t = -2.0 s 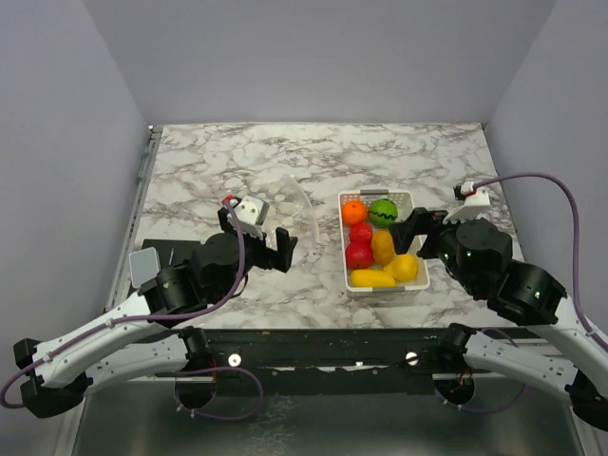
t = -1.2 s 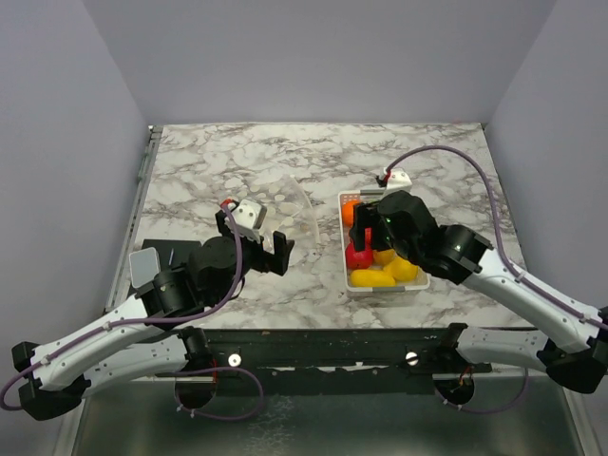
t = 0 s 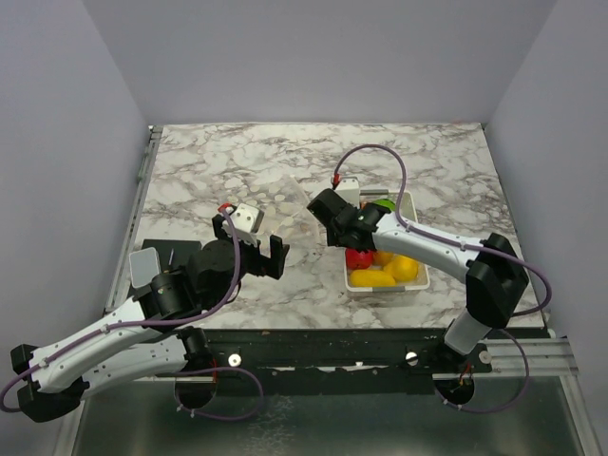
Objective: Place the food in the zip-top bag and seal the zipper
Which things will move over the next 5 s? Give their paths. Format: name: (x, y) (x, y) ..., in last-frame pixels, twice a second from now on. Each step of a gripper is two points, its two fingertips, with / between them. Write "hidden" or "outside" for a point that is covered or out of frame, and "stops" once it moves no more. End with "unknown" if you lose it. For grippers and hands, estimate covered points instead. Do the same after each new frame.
white plastic basket of toy fruit: (383, 241) (383, 241) (383, 241) (387, 240) (397, 239) stops
red toy apple: (359, 256) (359, 256) (359, 256) (364, 256) (374, 256) stops
yellow-orange toy mango: (383, 249) (383, 249) (383, 249) (386, 248) (395, 247) stops
robot's right gripper: (337, 235)/(350, 234) (341, 232)/(347, 233) (345, 233)/(345, 233) (349, 232)/(349, 232) (358, 234)/(358, 234) (357, 235)/(366, 234) (335, 213)/(356, 211) (307, 212)/(335, 210) (297, 216)/(326, 216) (295, 215)/(321, 217) (298, 222)/(319, 224)

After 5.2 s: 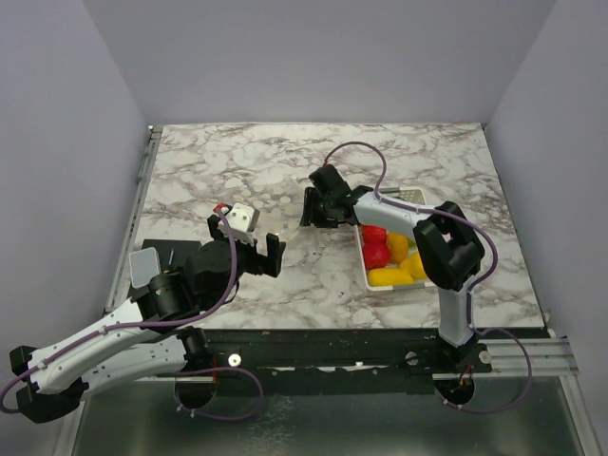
clear dotted zip-top bag: (278, 212) (277, 211) (284, 212) (292, 223) (296, 234) (292, 249) (286, 262) (283, 264) (284, 272) (288, 293) (288, 304)
robot's left gripper: (248, 229)/(284, 242) (248, 229)/(284, 242) (247, 229)/(284, 242) (244, 229)/(281, 238) (252, 212)/(291, 216) (250, 209)/(288, 208) (252, 224)/(288, 221) (253, 222)/(289, 220) (246, 205)/(284, 212) (270, 218)/(298, 241) (279, 247)/(295, 269)
robot's right gripper: (302, 224)/(316, 226) (307, 226)/(307, 226) (310, 222)/(310, 222) (323, 230)/(323, 230) (325, 231)/(325, 231) (322, 236)/(322, 236) (325, 234)/(325, 234) (320, 233)/(320, 233) (318, 237)/(318, 237) (312, 260)/(312, 260) (309, 262)/(309, 262)

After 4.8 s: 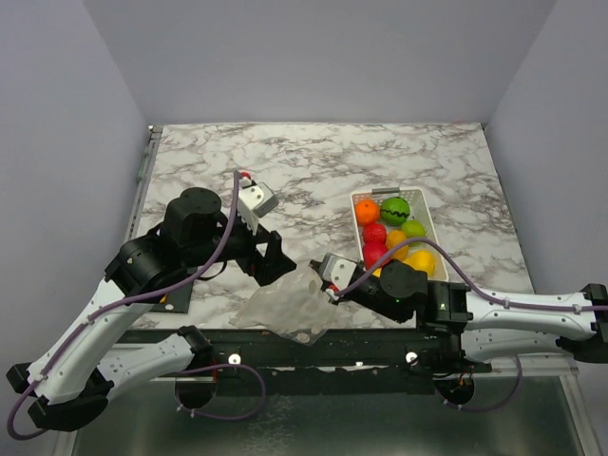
clear dotted zip-top bag: (288, 303) (289, 305) (292, 305) (298, 301) (297, 298) (292, 282) (269, 243) (261, 237) stops
robot's left gripper: (276, 238)/(296, 264) (285, 255)/(292, 265) (288, 260)/(293, 267) (288, 266)/(295, 276) (290, 272)/(291, 273) (282, 258)/(282, 258) (262, 222)/(262, 222) (257, 219)/(257, 219) (261, 224)/(261, 224) (268, 227)/(268, 227) (271, 226)/(271, 226)
robot's right gripper: (310, 262)/(310, 262) (308, 265)/(308, 265) (310, 266)/(310, 266) (312, 263)/(312, 263) (316, 259)/(316, 259) (315, 263)/(323, 246) (314, 253)/(336, 229) (308, 224)/(334, 213) (292, 218)/(317, 215) (282, 215)/(305, 216) (281, 214)/(300, 216)

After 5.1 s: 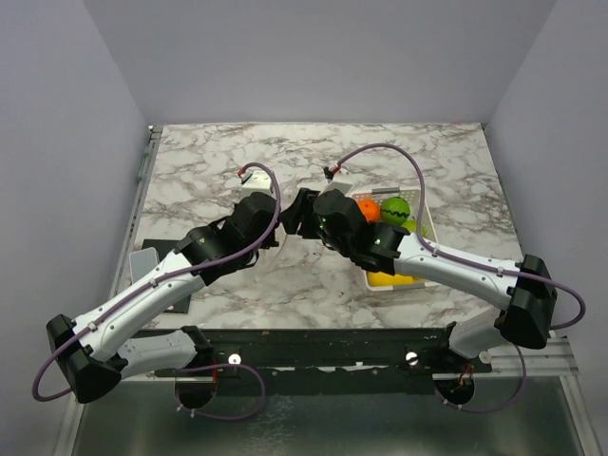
clear dotted zip-top bag: (262, 237) (267, 237) (272, 237) (274, 237) (276, 240) (277, 243) (279, 243) (277, 243) (274, 244) (271, 246) (269, 247)
robot's left gripper: (271, 226)/(271, 226) (270, 225)/(270, 225) (264, 223)/(272, 223) (269, 217)/(269, 217) (259, 216)/(259, 216) (253, 219)/(253, 219) (256, 219)/(256, 219) (261, 219)/(261, 219) (263, 222)/(263, 222) (265, 227)/(265, 227) (266, 228)/(266, 228)
robot's right gripper: (281, 215)/(298, 216) (290, 219)/(290, 219) (294, 223)/(294, 223) (296, 225)/(296, 225) (305, 235)/(305, 235) (309, 242)/(309, 242) (308, 238)/(310, 238) (306, 229)/(322, 228) (349, 224)/(374, 225) (375, 237)/(404, 241) (372, 245)/(400, 252)

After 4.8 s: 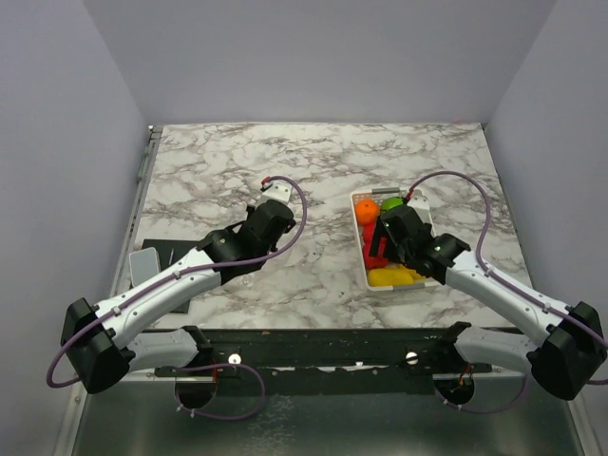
clear dotted zip-top bag: (269, 247) (269, 247) (269, 247) (269, 247) (269, 247) (269, 247) (269, 247) (270, 247) (276, 245) (284, 241) (282, 241)
red toy apple: (375, 255) (375, 255) (375, 255) (377, 240) (368, 225) (330, 225) (298, 225) (284, 242) (285, 239) (265, 246) (263, 246)
robot's left gripper: (265, 228)/(265, 228) (268, 229)/(268, 229) (269, 230)/(269, 230) (269, 229)/(269, 229) (269, 230)/(269, 230) (270, 230)/(270, 230) (269, 230)/(269, 230) (268, 229)/(268, 229) (284, 219)/(284, 219) (290, 220)/(290, 220) (290, 219)/(290, 219)
robot's right gripper: (373, 245)/(403, 251) (368, 247)/(395, 256) (374, 251)/(385, 255) (380, 235)/(395, 241) (366, 220)/(381, 224) (322, 224)/(337, 224) (295, 223)/(309, 222) (280, 237)/(294, 236) (283, 233)/(297, 234) (294, 224)/(319, 224) (332, 223)/(359, 225)

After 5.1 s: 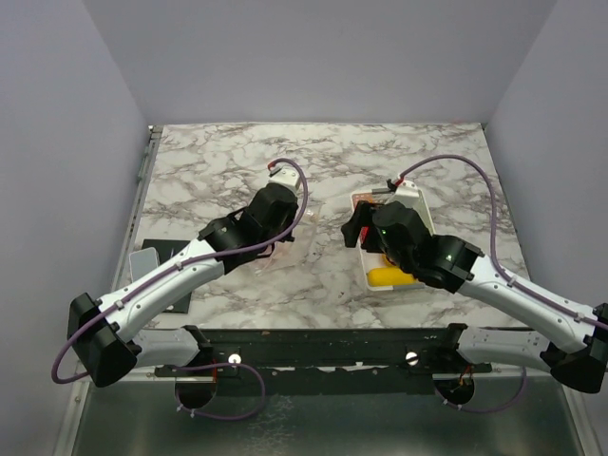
clear dotted zip-top bag: (282, 240) (275, 239) (271, 238) (269, 237) (269, 237) (269, 237) (269, 237) (269, 238) stops
yellow-orange toy mango: (394, 251) (394, 251) (394, 251) (394, 251) (393, 247) (387, 230) (353, 218) (311, 217) (294, 225) (287, 232) (268, 238)
robot's left gripper: (290, 220)/(290, 220) (282, 223)/(282, 223) (277, 219)/(277, 219) stops
robot's right gripper: (344, 227)/(372, 229) (376, 240)/(405, 244) (389, 240)/(416, 247) (385, 239)/(409, 245) (394, 246)/(402, 248) (389, 223)/(402, 226) (353, 213)/(366, 214) (306, 215)/(319, 214) (289, 221)/(303, 220) (286, 229)/(301, 227) (301, 224)/(326, 223)

